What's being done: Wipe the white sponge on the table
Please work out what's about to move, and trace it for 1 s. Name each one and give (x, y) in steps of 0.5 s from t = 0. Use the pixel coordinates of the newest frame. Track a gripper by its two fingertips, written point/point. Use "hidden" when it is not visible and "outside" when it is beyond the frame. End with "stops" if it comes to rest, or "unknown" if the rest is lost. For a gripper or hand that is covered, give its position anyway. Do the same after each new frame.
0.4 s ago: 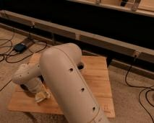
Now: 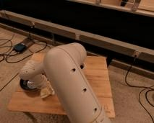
white sponge: (47, 92) (54, 90) (52, 92)
robot's right gripper: (50, 92)/(50, 92) (57, 91)/(57, 90) (53, 96)/(55, 89)

